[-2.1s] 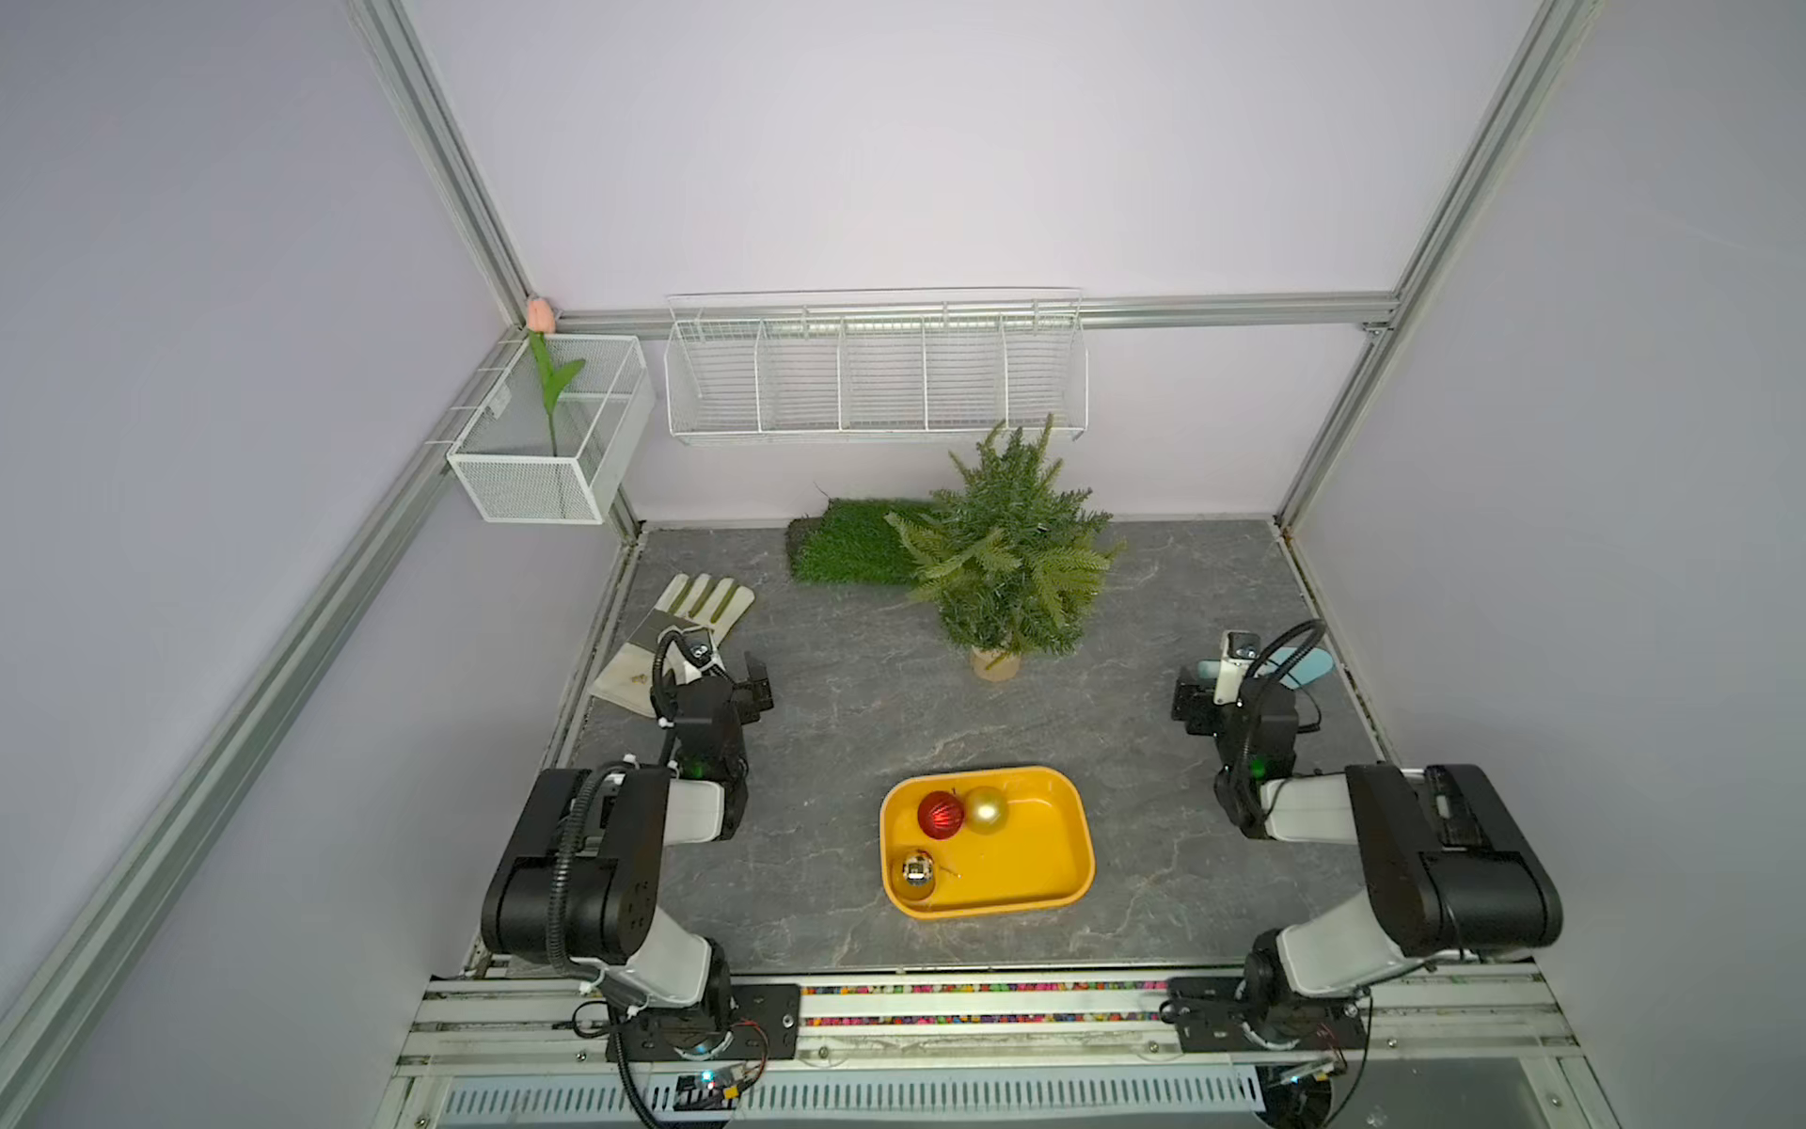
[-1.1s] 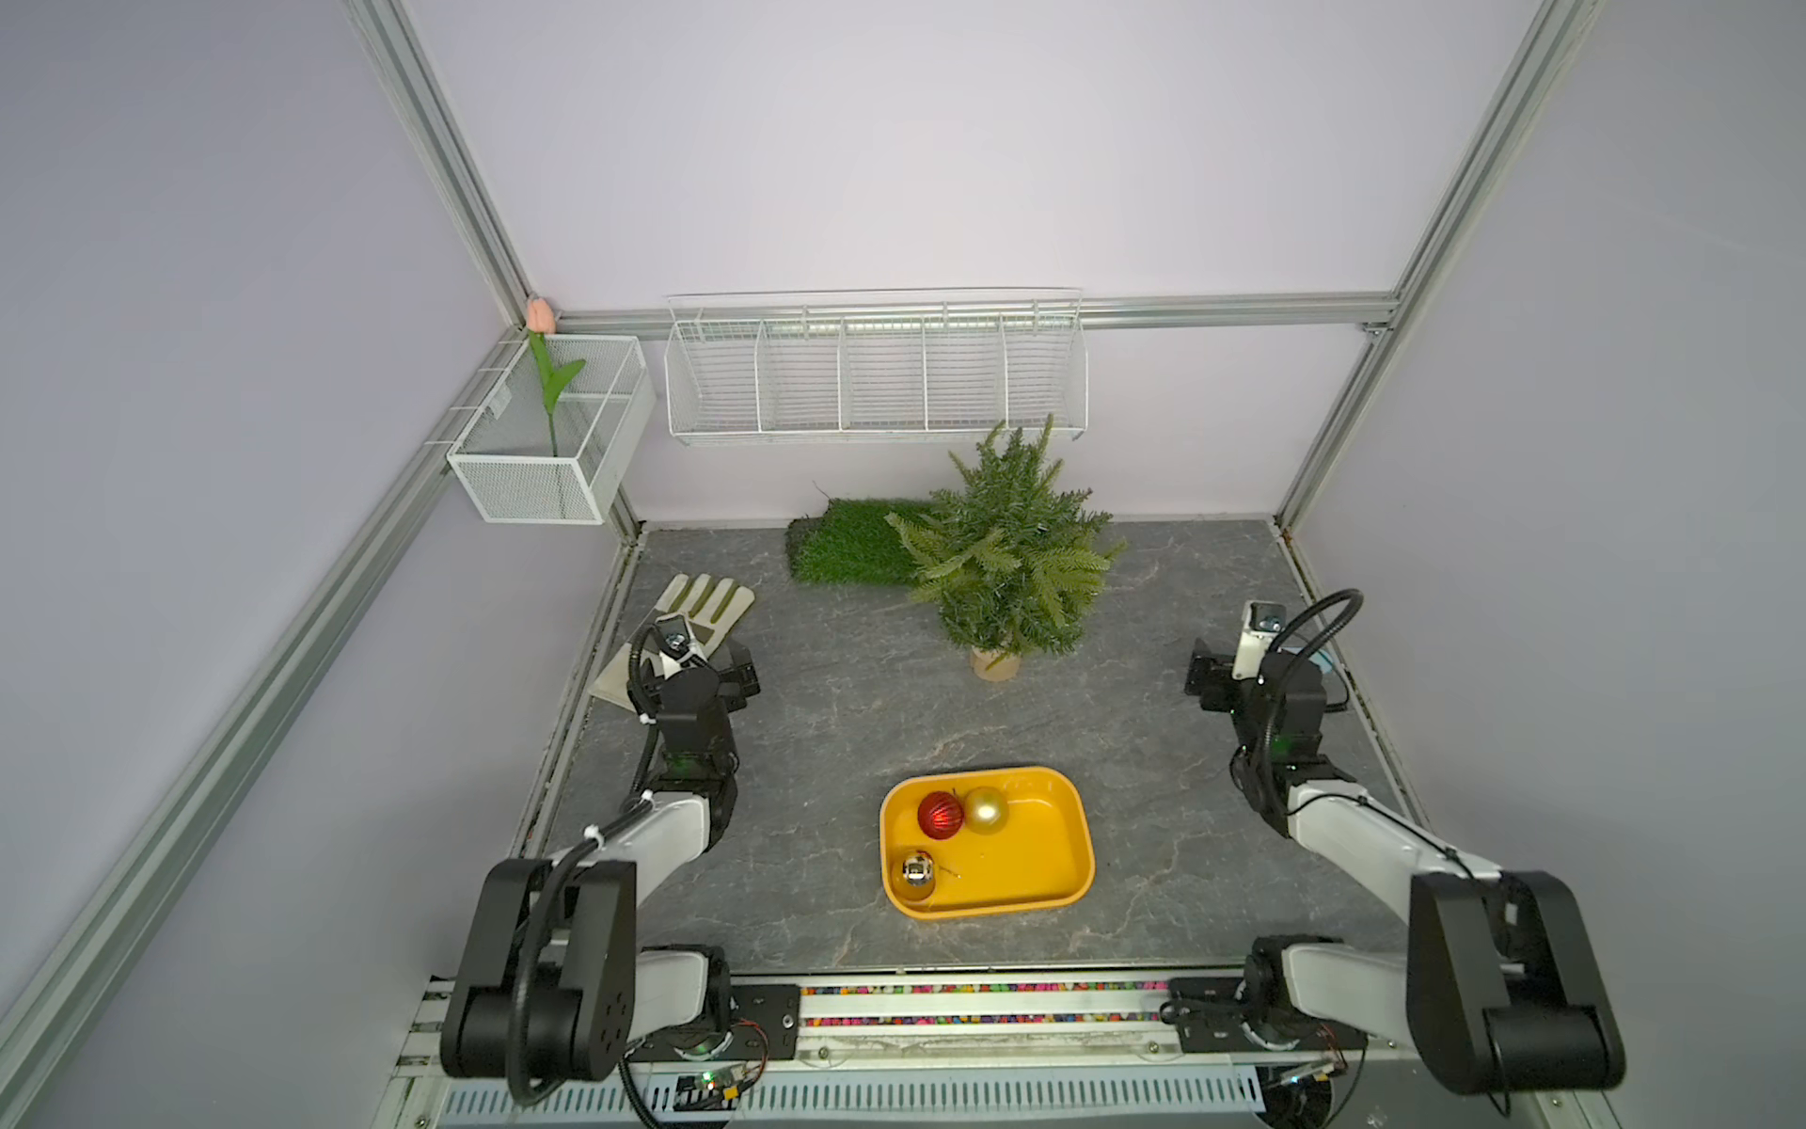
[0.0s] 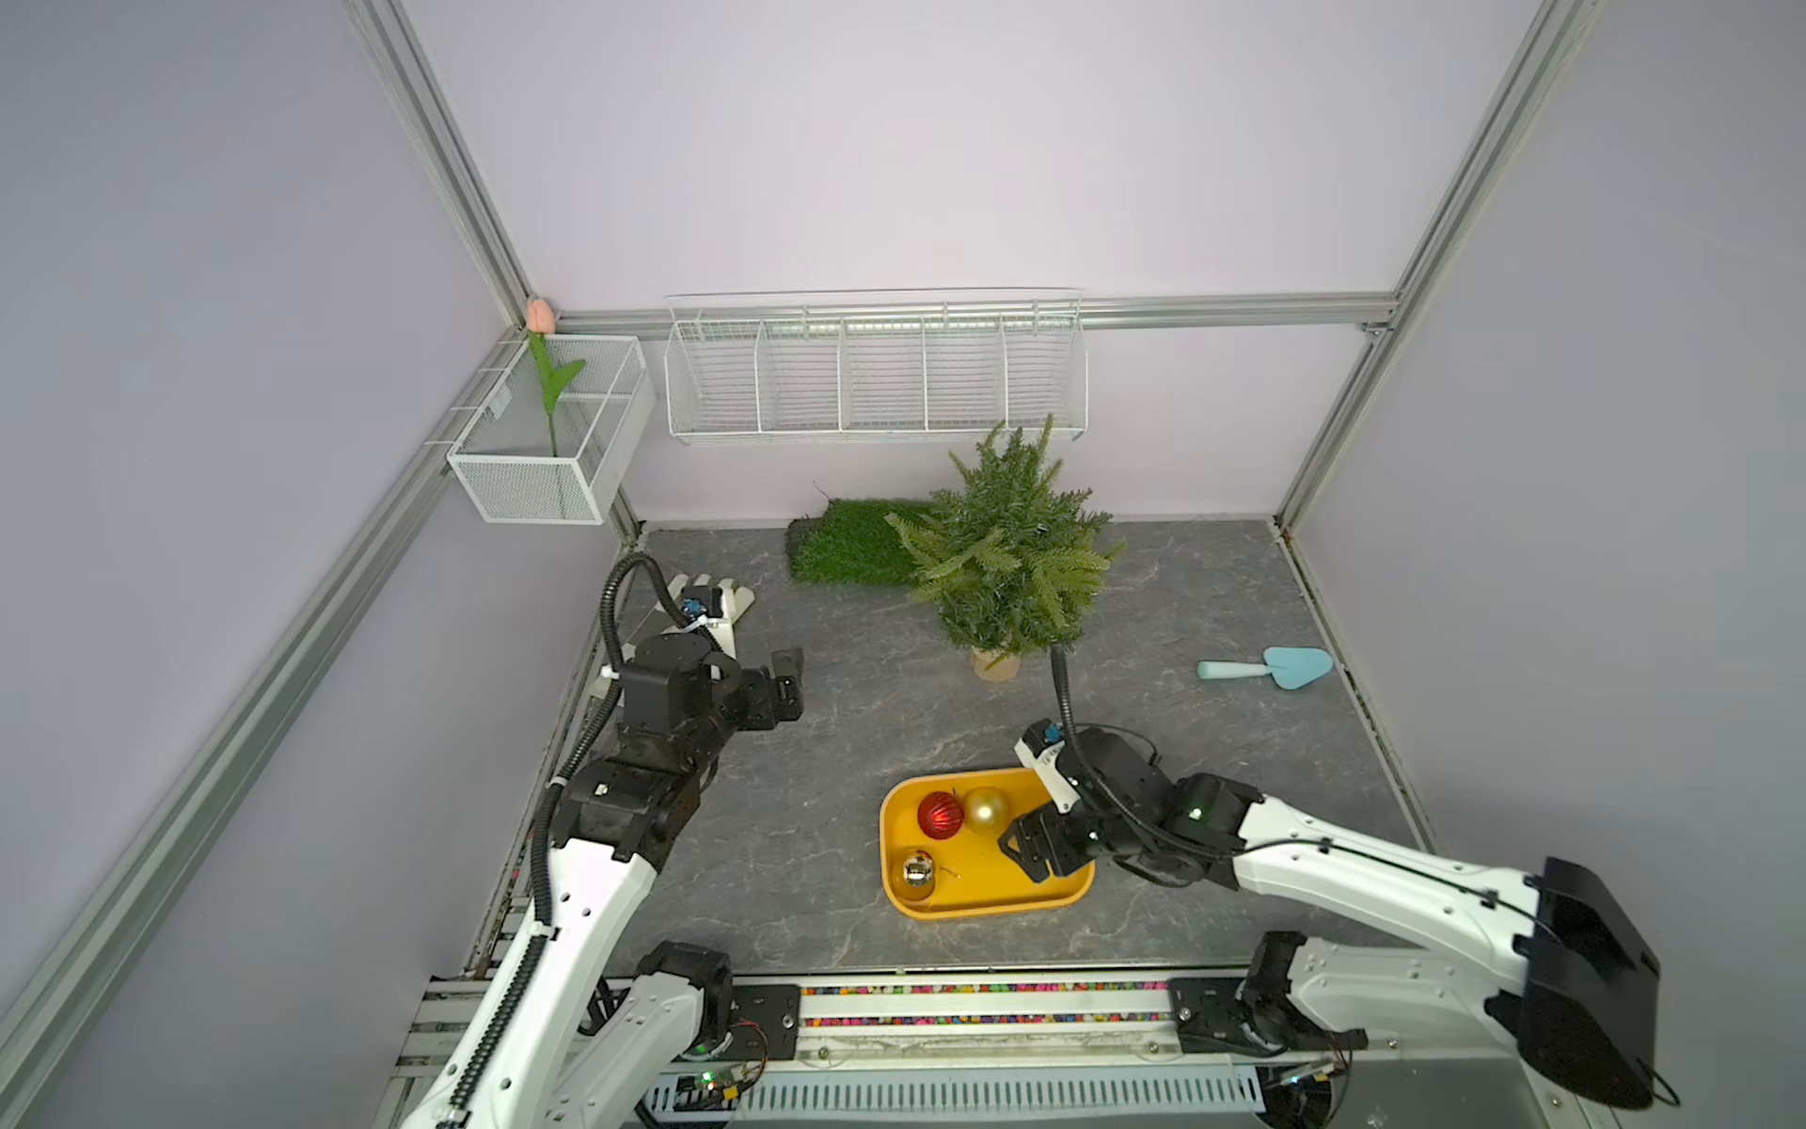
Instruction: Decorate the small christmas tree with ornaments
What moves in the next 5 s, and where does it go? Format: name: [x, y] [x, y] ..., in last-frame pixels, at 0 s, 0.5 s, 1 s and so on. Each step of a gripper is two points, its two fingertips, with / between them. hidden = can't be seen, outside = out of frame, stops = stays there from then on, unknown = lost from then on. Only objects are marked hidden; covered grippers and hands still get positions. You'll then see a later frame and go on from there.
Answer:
gold ball ornament: [985, 810] hidden hidden hidden [1089, 731] [1132, 666] [1138, 664] [1145, 662] [1151, 660] [1150, 651] [1149, 642]
robot's left gripper: [721, 658]/[797, 654] [709, 664]/[788, 664] [708, 666]/[787, 667] [732, 650]/[806, 657] [820, 589]/[882, 623] [977, 573]/[1022, 633] [1053, 617]/[1070, 688] [1089, 673]/[1086, 737] [1097, 677]/[1095, 714] [1093, 682]/[1093, 699] [1084, 655]/[1084, 658]
robot's right gripper: [994, 836]/[1045, 812] [959, 805]/[1012, 797] [958, 803]/[1001, 800] [994, 774]/[1033, 767] [1060, 732]/[1094, 713] [1096, 680]/[1125, 637] [1117, 683]/[1147, 621] [1114, 688]/[1137, 619] [1114, 688]/[1137, 620] [1117, 683]/[1143, 617] [1115, 668]/[1144, 612]

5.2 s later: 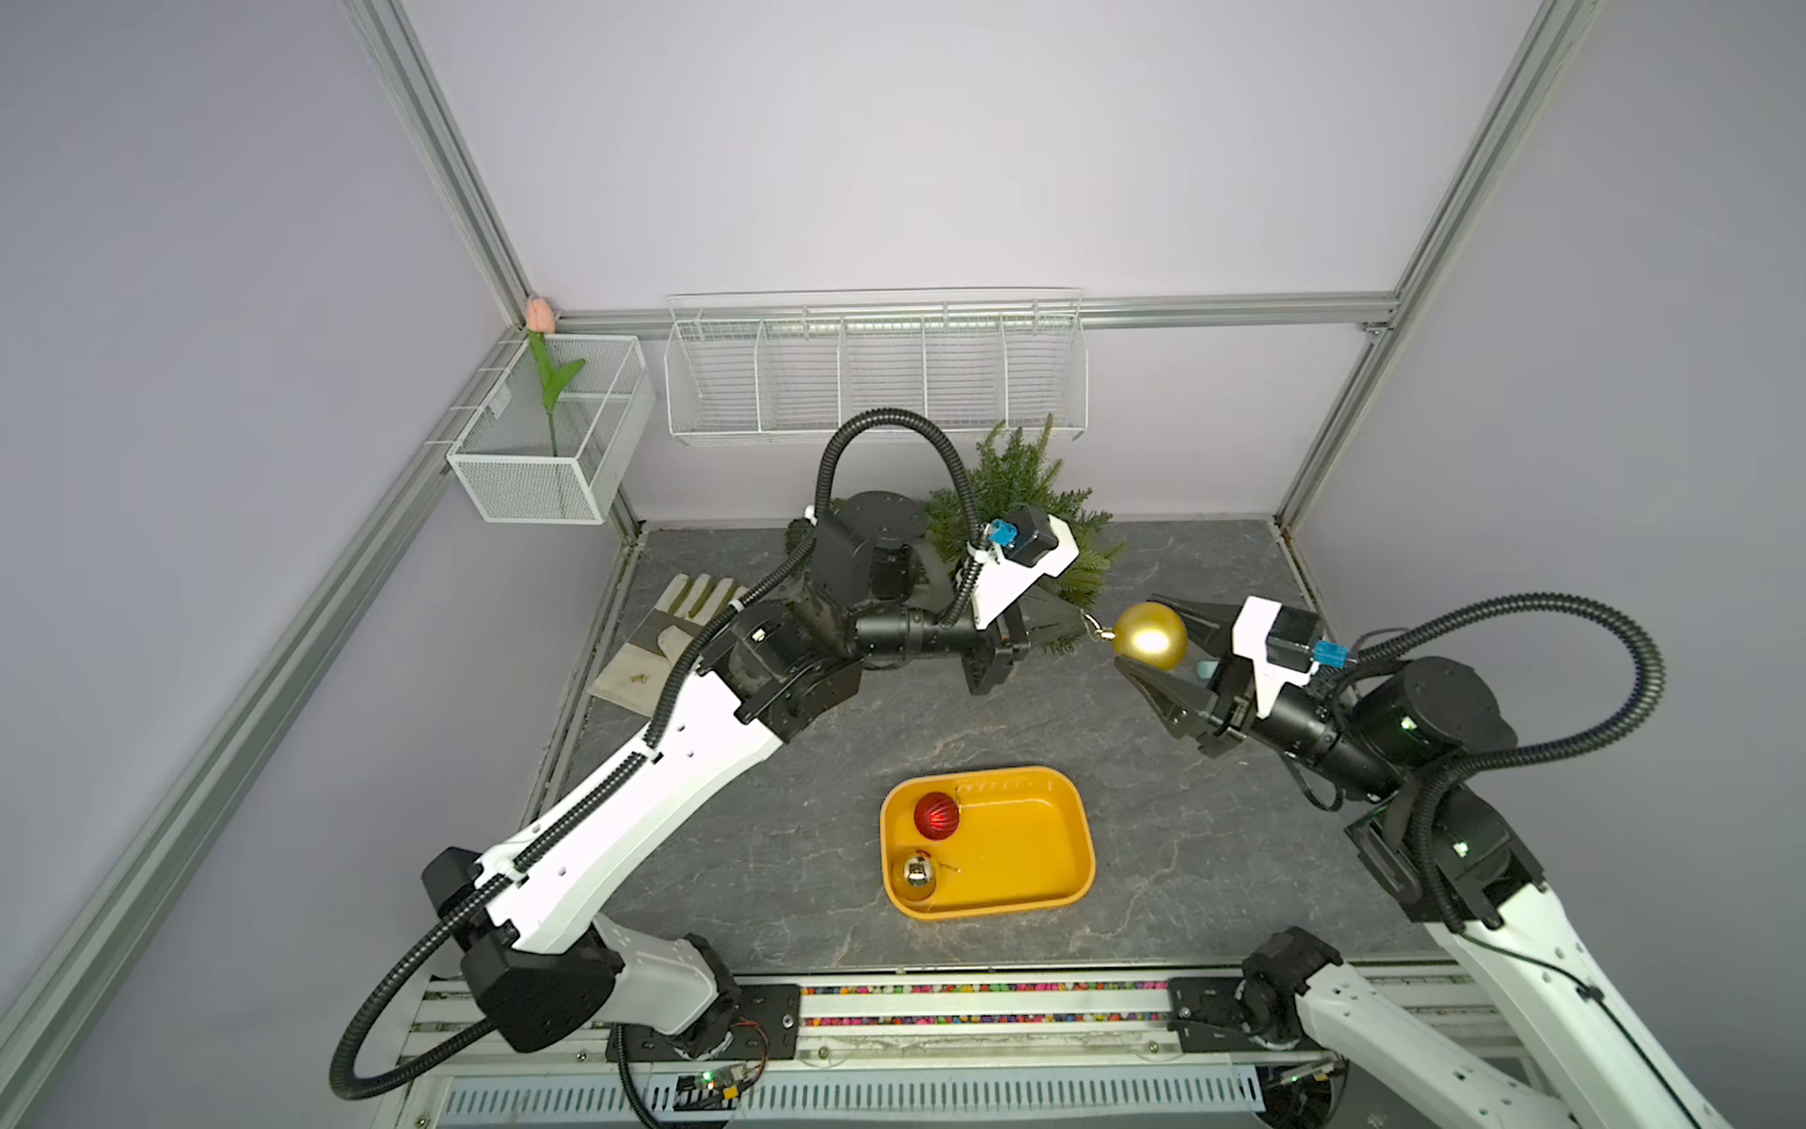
gold ball ornament: [1148, 638] [1172, 596] [1170, 576] [1159, 578] [1150, 587] stops
robot's left gripper: [1080, 617]/[1082, 620] [1094, 576]/[1095, 579] [1099, 565]/[1100, 568] [1086, 570]/[1087, 573] stops
robot's right gripper: [1113, 654]/[1145, 603] [1144, 598]/[1182, 568] [1145, 573]/[1180, 550] [1125, 585]/[1156, 561] [1121, 592]/[1152, 566] [1123, 603]/[1153, 577] [1120, 606]/[1151, 580] [1120, 597]/[1151, 572] stops

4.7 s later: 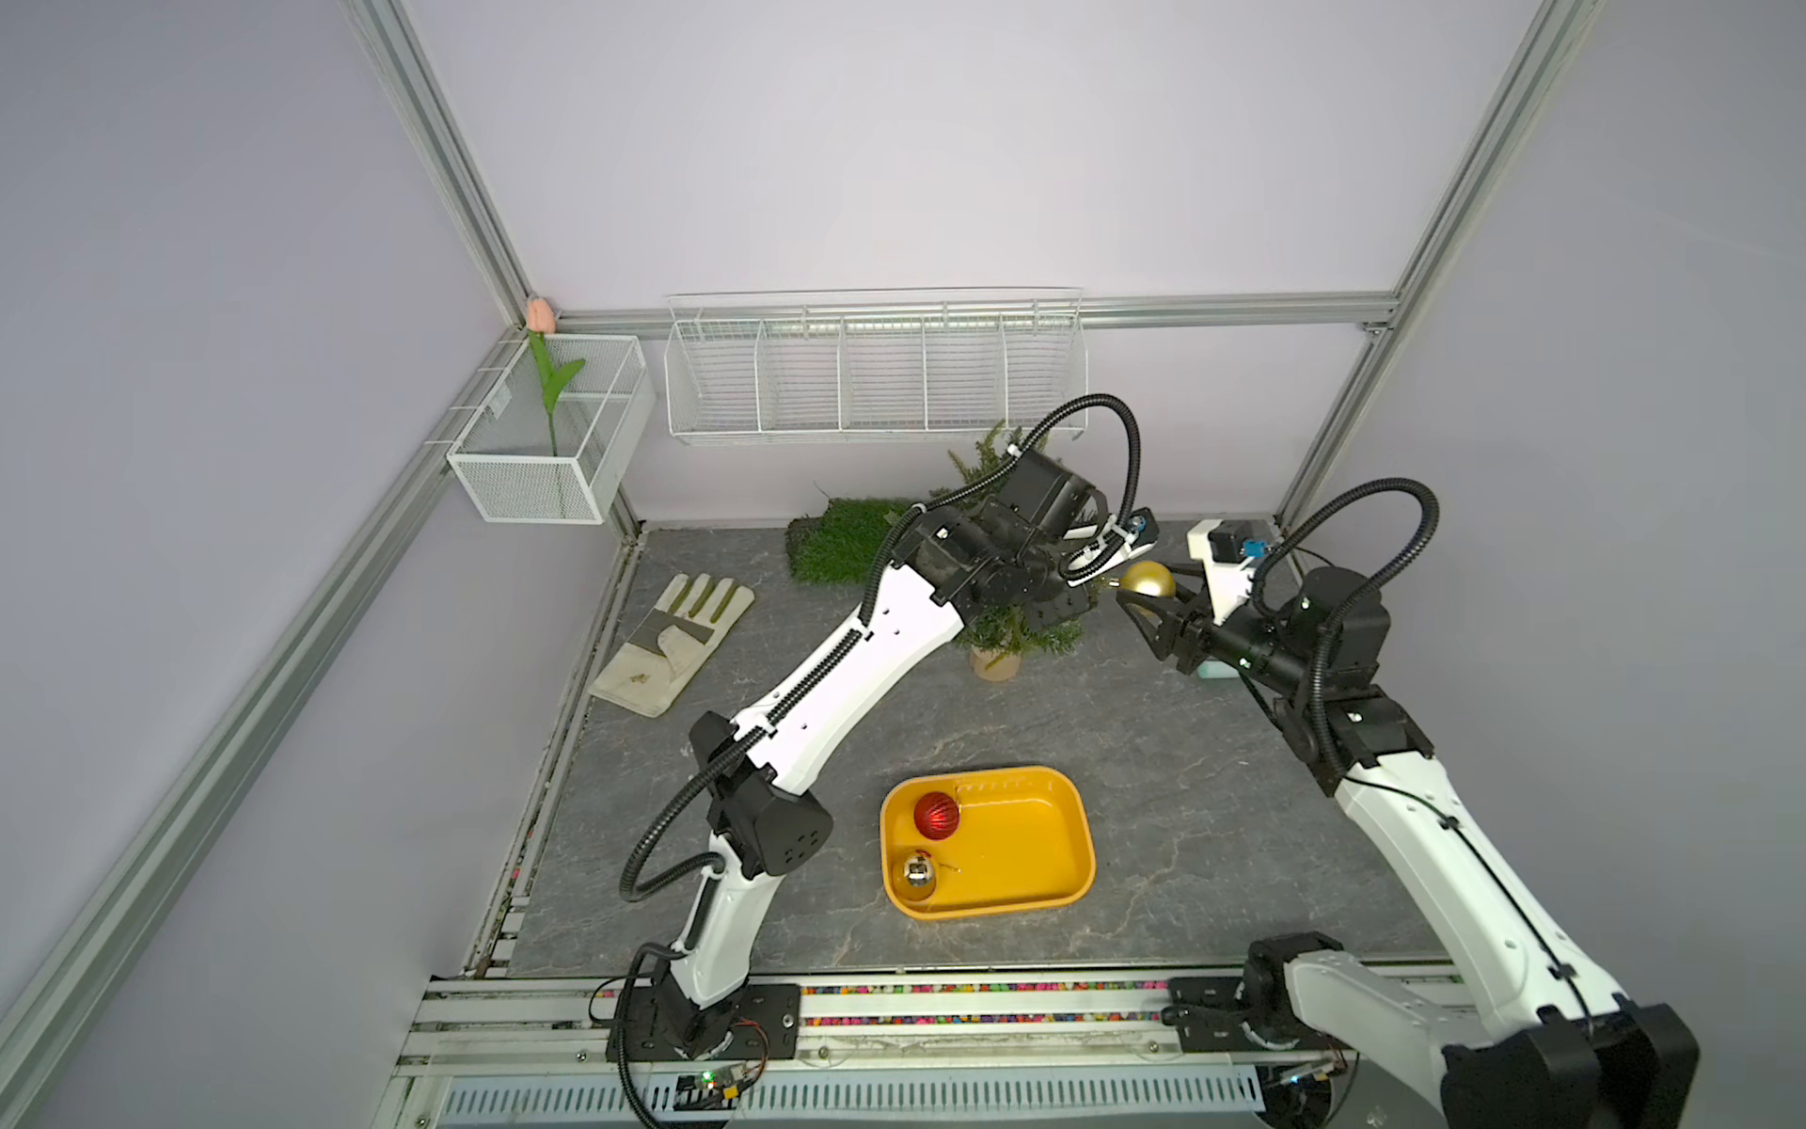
robot's right gripper: [1121, 590]/[1153, 567] [1107, 590]/[1135, 571] [1123, 581]/[1154, 562] [1134, 583]/[1169, 565] [1147, 593]/[1184, 574] [1151, 596]/[1189, 576] [1139, 595]/[1175, 575] [1137, 592]/[1172, 570] [1140, 589]/[1175, 565] [1131, 592]/[1165, 569] [1124, 594]/[1156, 572]

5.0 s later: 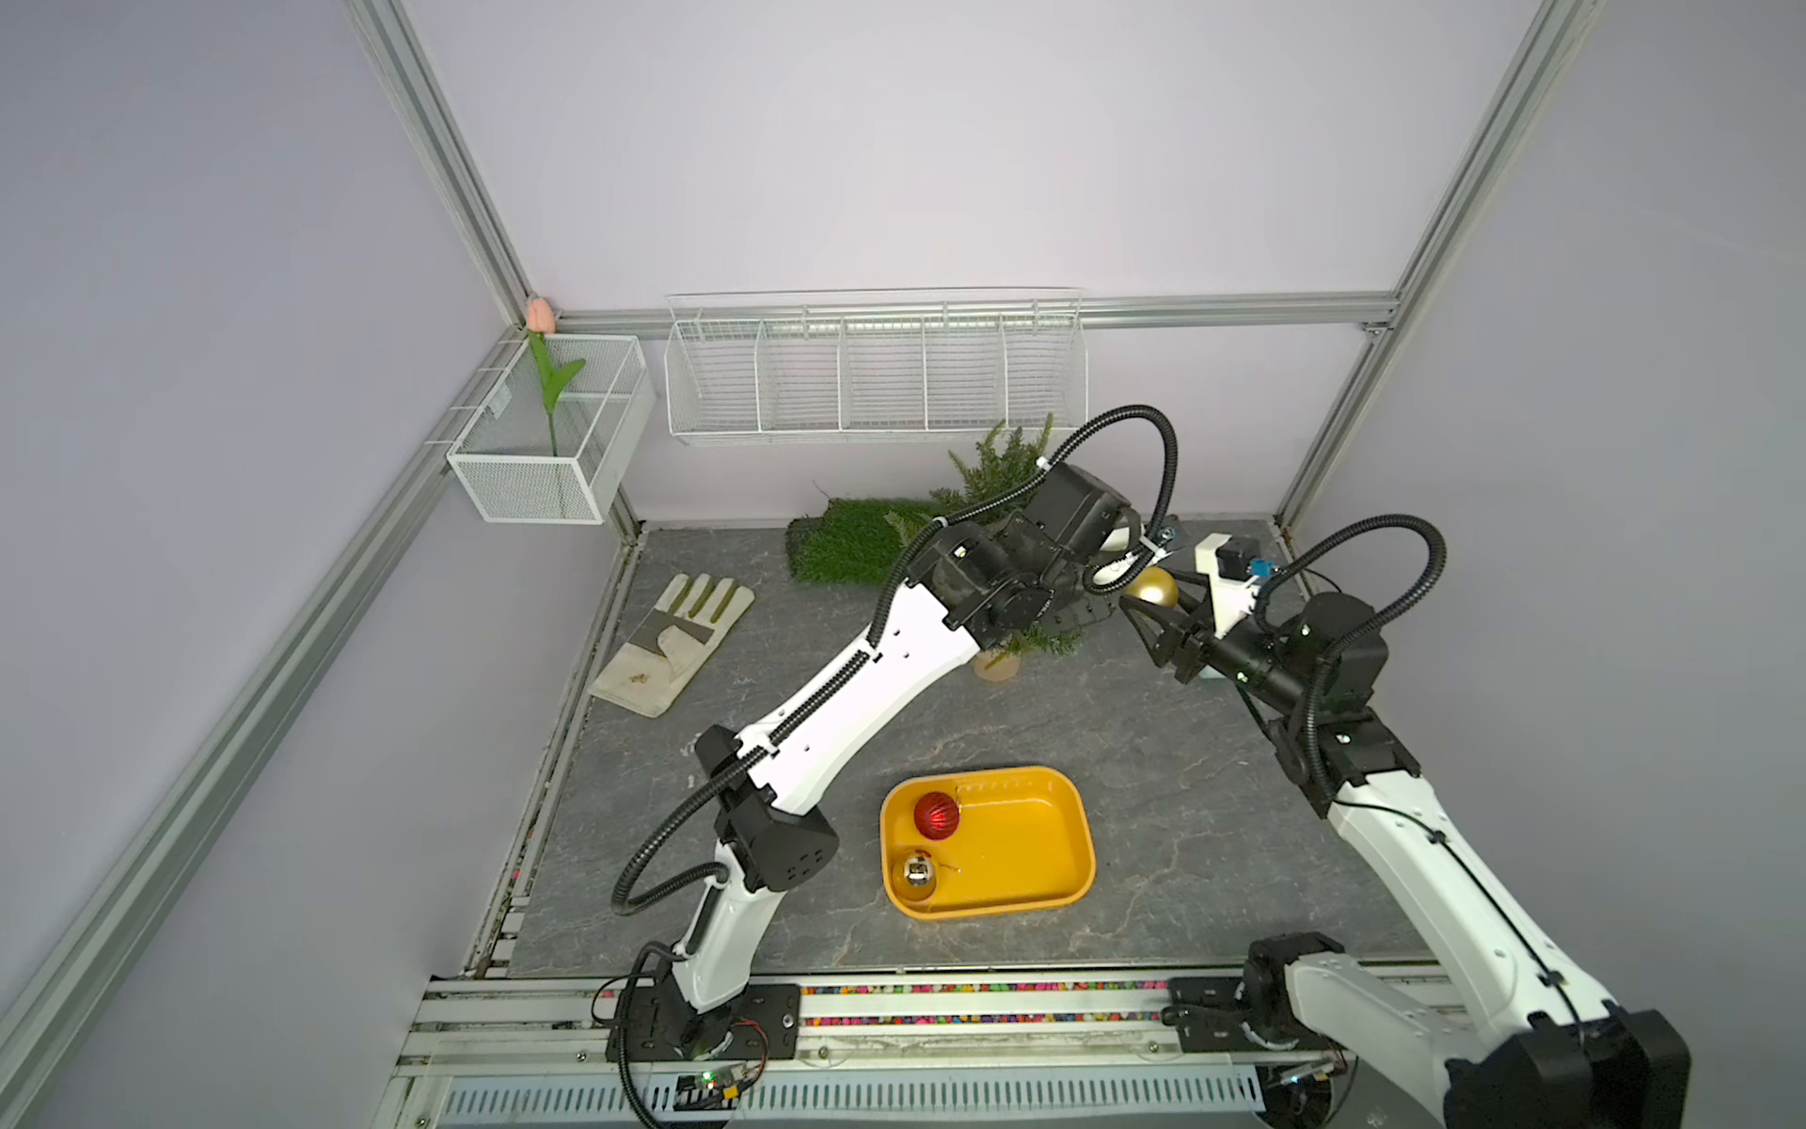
gold ball ornament: [1148, 593] [1155, 595] [1150, 597] [1138, 600] [1102, 625] stops
robot's left gripper: [1090, 570]/[1091, 573] [1089, 580]/[1090, 583] [1089, 582]/[1090, 585] [1082, 579]/[1083, 582] [1081, 574]/[1082, 577] [1082, 573]/[1083, 576] [1085, 558]/[1094, 585] [1073, 538]/[1090, 577] [984, 533]/[1026, 580] [904, 658]/[945, 686] [920, 788]/[965, 804]
robot's right gripper: [1124, 594]/[1156, 572] [1123, 595]/[1155, 572] [1126, 599]/[1158, 574] [1112, 603]/[1143, 580] [1113, 607]/[1161, 577] [1126, 610]/[1180, 580] [1127, 610]/[1182, 581] [1127, 612]/[1180, 584] [1066, 701]/[1101, 652] [1003, 761]/[1039, 728] [1087, 720]/[1135, 712]

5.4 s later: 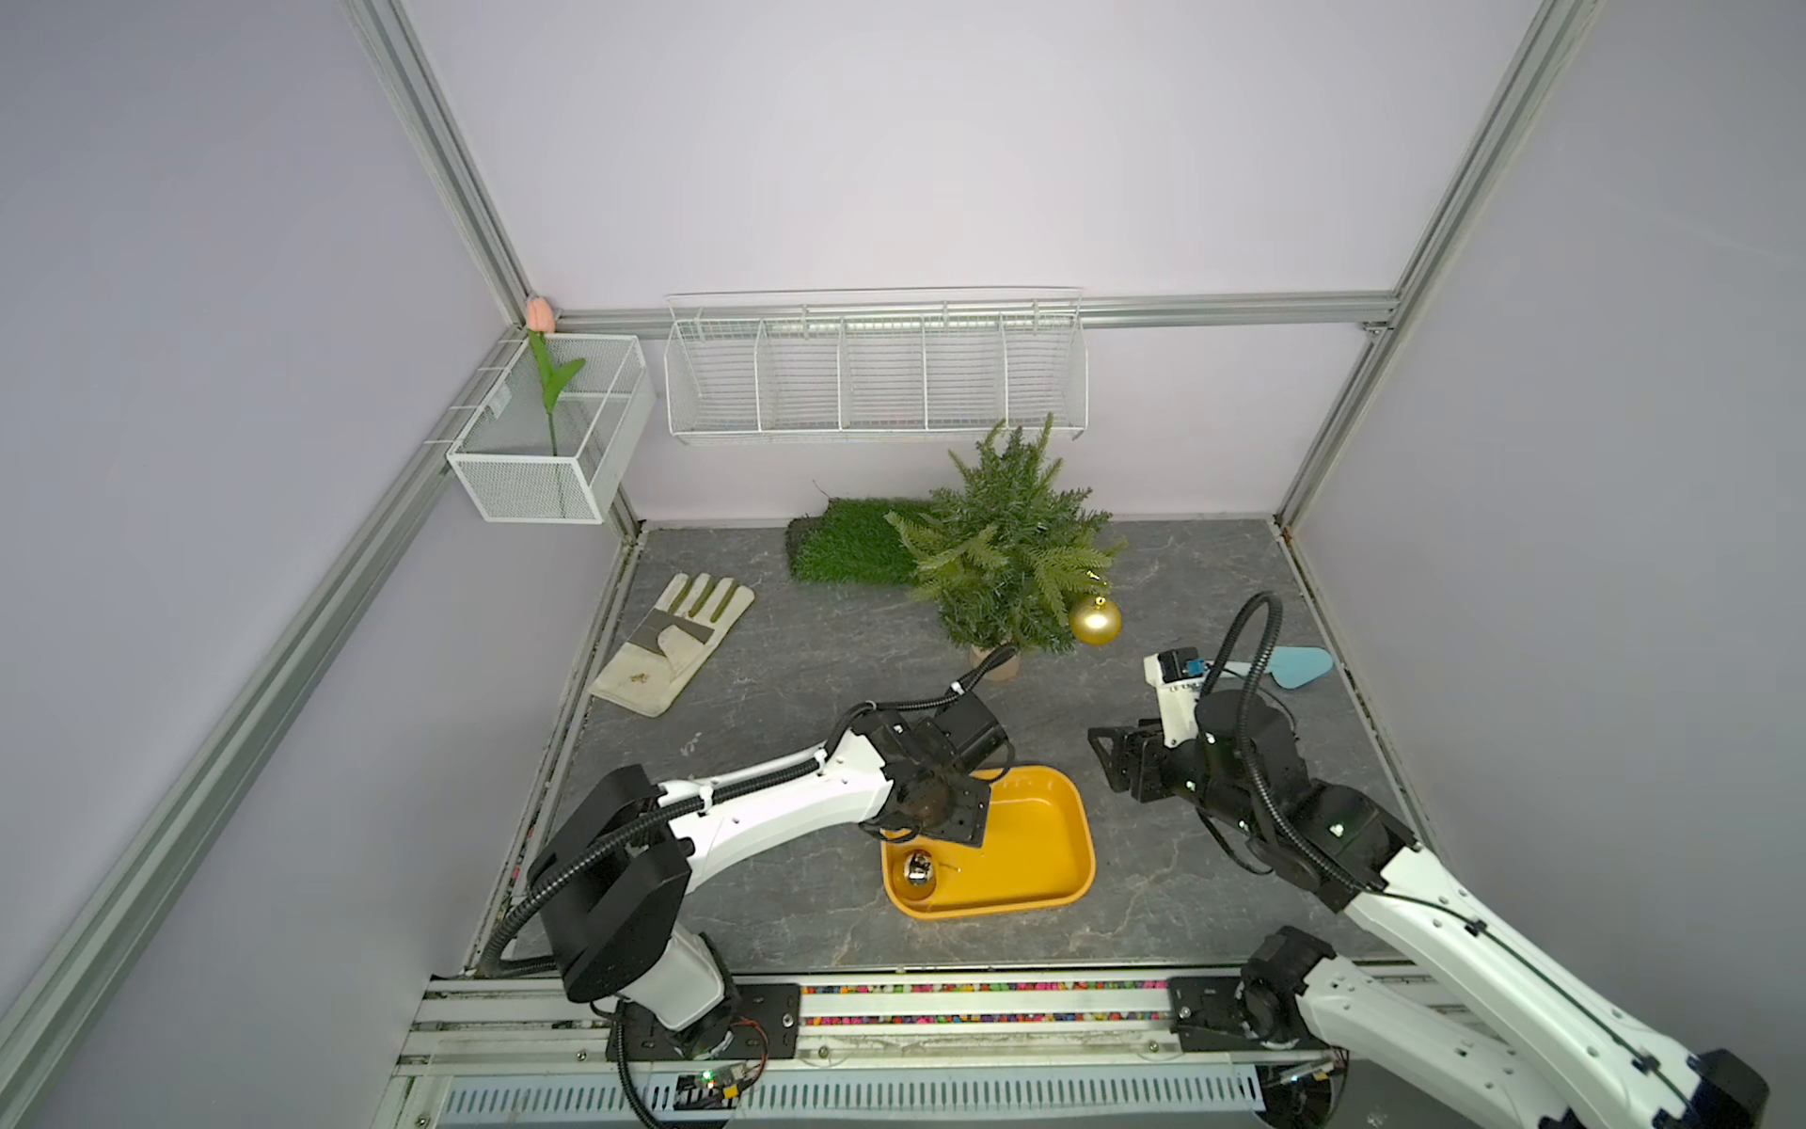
red ball ornament: hidden hidden hidden [945, 708] [965, 632] [967, 624] [968, 621] [962, 618] [979, 629] [980, 619] [981, 609]
robot's left gripper: [917, 815]/[974, 826] [914, 810]/[965, 817] [922, 797]/[963, 804] [924, 695]/[964, 718] [948, 613]/[986, 640] [954, 609]/[988, 633] [950, 607]/[984, 630] [947, 604]/[981, 626] [964, 618]/[996, 637] [966, 617]/[998, 633] [949, 606]/[982, 619]
robot's right gripper: [1089, 730]/[1139, 724] [1083, 728]/[1132, 723] [1091, 727]/[1140, 721] [1076, 683]/[1121, 671] [1063, 612]/[1088, 596] [1038, 607]/[1055, 593] [1021, 609]/[1036, 596] [1022, 598]/[1025, 595] [1027, 603]/[1029, 602] [1040, 600]/[1041, 599] [1038, 586]/[1040, 585]

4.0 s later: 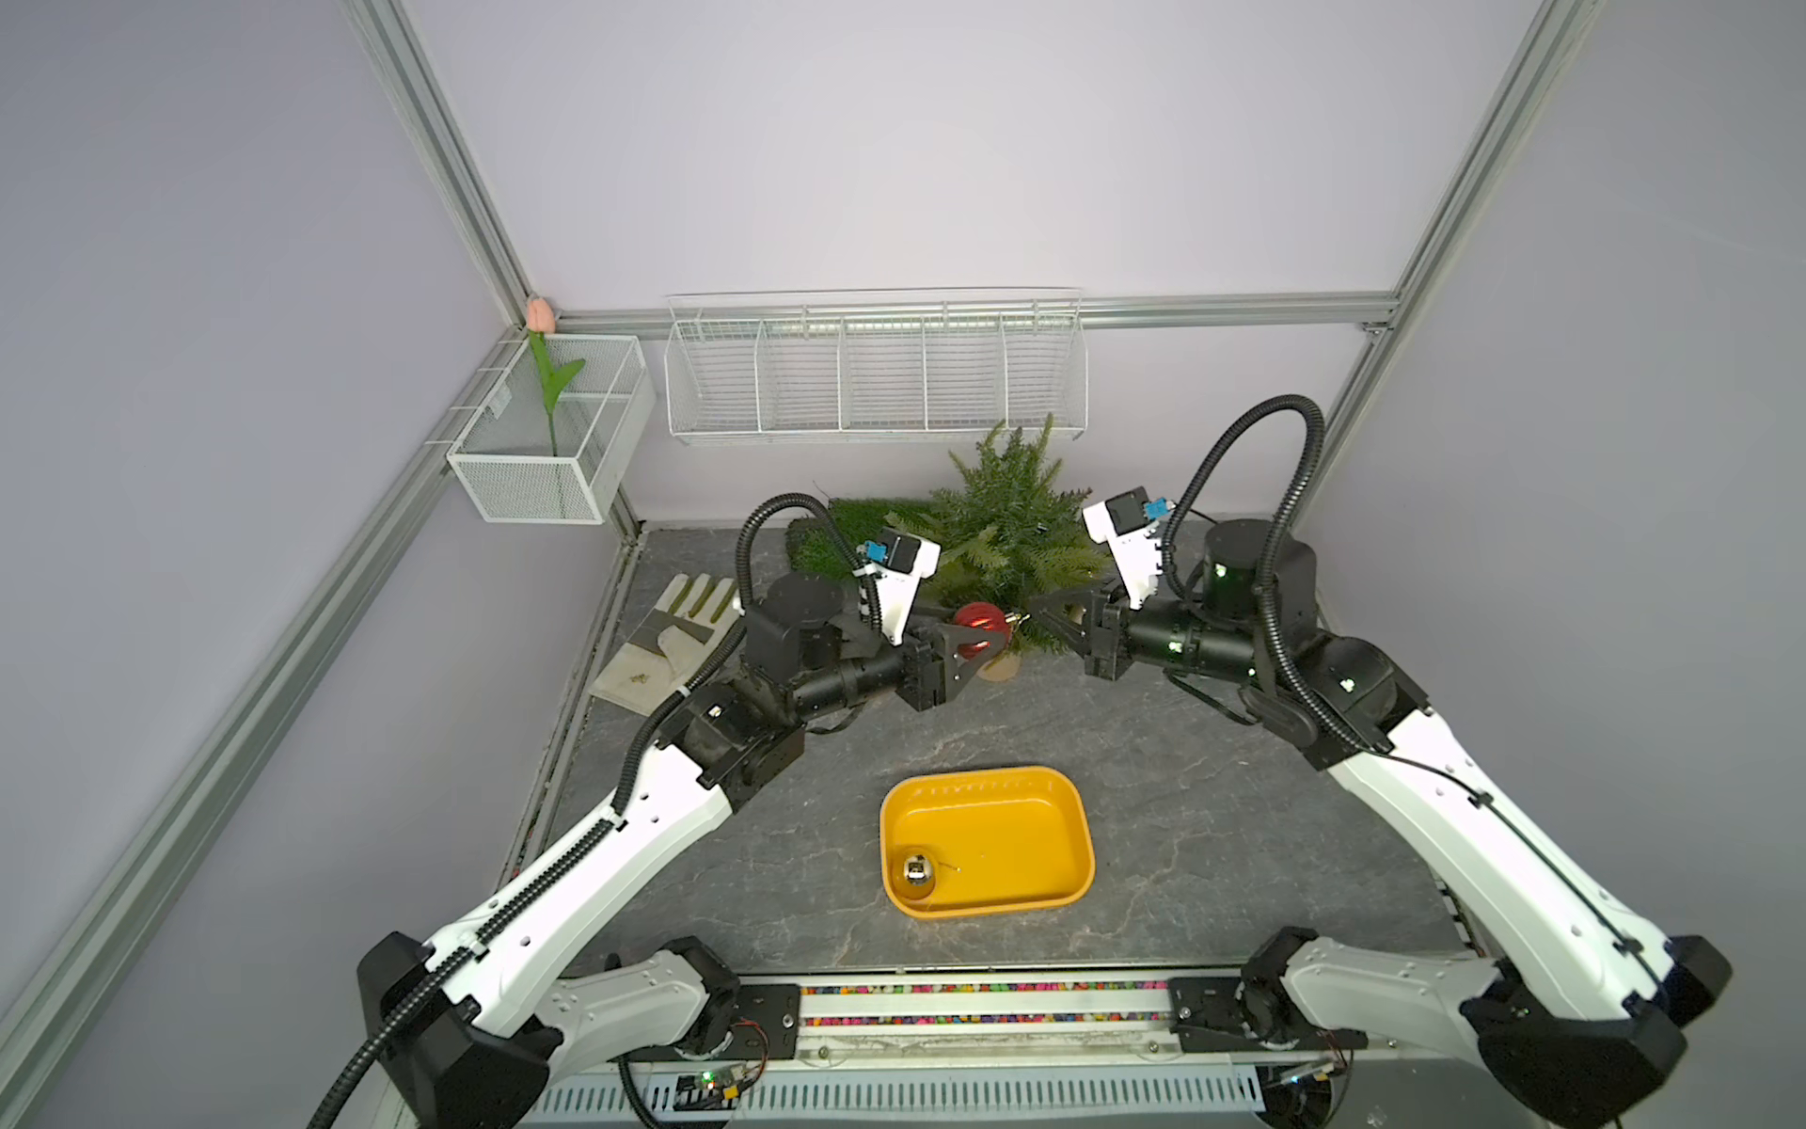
robot's right gripper: [1027, 603]/[1029, 602] [1040, 600]/[1041, 599] [1038, 586]/[1040, 585] [1046, 579]/[1047, 579] [1044, 579]/[1046, 578] [1049, 581]/[1051, 581] [1059, 576]/[1060, 576] [1058, 575]/[1060, 575] [1051, 578]/[1052, 577] [1056, 576]/[1058, 576] [1066, 586]/[1068, 585]

